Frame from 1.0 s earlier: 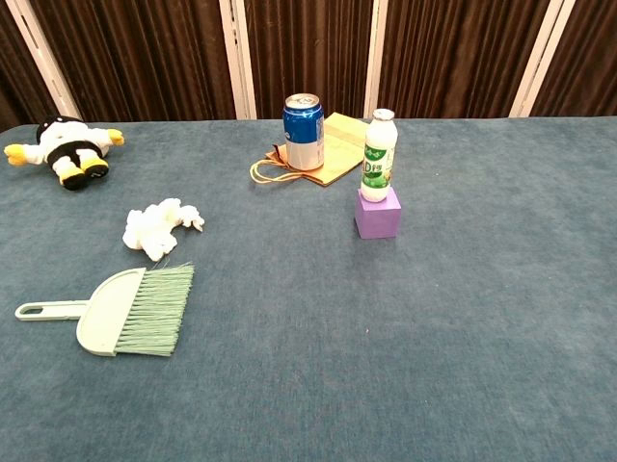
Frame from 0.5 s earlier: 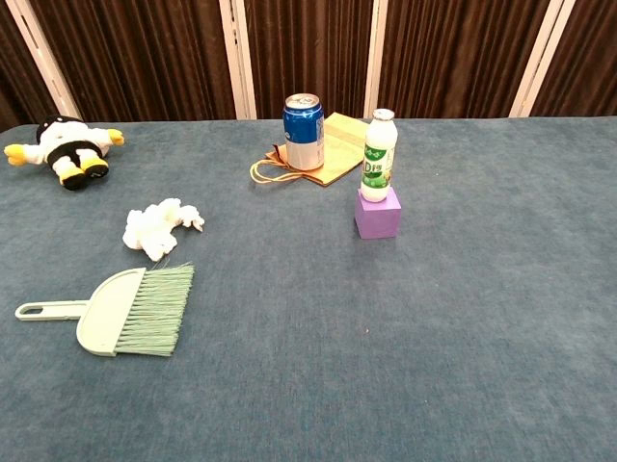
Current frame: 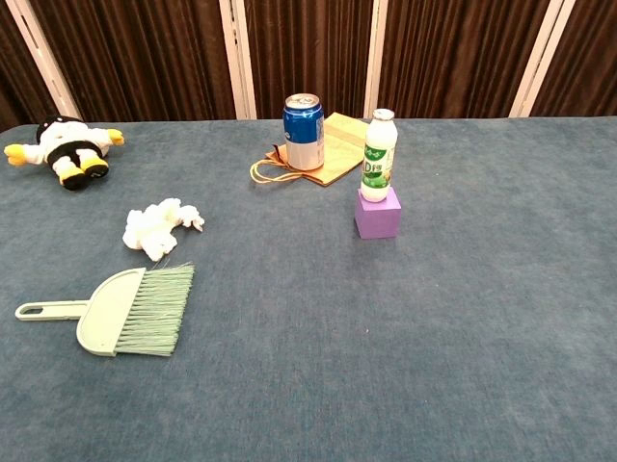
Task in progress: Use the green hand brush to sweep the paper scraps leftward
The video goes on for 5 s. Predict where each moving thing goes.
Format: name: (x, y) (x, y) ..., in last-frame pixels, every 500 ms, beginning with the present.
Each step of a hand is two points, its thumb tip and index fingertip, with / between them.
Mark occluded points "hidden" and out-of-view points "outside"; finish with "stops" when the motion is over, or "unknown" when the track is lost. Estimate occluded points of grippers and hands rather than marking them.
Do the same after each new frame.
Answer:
green hand brush: (121, 311) (122, 311) (122, 311) (129, 297) (179, 218) (170, 224) (35, 190) (74, 186) (129, 228) (10, 200) (6, 145)
large crumpled white paper: (147, 226) (147, 226) (147, 226) (147, 226) (147, 226) (142, 229) (105, 229) (95, 231) (94, 232) (91, 235) (89, 234)
small white paper scrap: (170, 211) (170, 211) (170, 211) (170, 211) hidden hidden (104, 174) hidden (126, 178) stops
small white paper wad: (159, 244) (159, 244) (159, 244) (159, 244) (159, 244) (158, 245) (136, 256) (137, 256) hidden (66, 230) (48, 241)
twisted white paper scrap: (190, 218) (190, 218) (190, 218) (190, 218) hidden hidden (118, 209) hidden (116, 209) (84, 198) (53, 210)
robot hand with orange fingertips: outside (30, 321)/(50, 289) (64, 316)/(75, 295) (62, 284)/(75, 265) (119, 198)/(127, 183) (115, 207)/(122, 192) outside (29, 171)/(36, 154) (68, 212)/(77, 196) outside outside

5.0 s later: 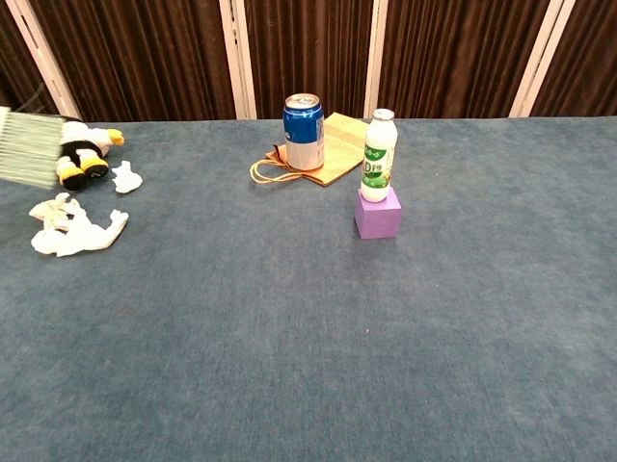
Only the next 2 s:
green hand brush: (6, 145) (108, 221) (2, 206) (5, 144) (118, 310)
large crumpled white paper: (89, 234) (89, 234) (49, 211) stops
small white paper wad: (48, 241) (48, 241) (9, 240) (4, 248) (4, 248)
twisted white paper scrap: (53, 210) (55, 214) hidden (14, 221) (14, 221)
robot hand with orange fingertips: outside (46, 207)/(55, 191) outside outside (43, 317)/(46, 287)

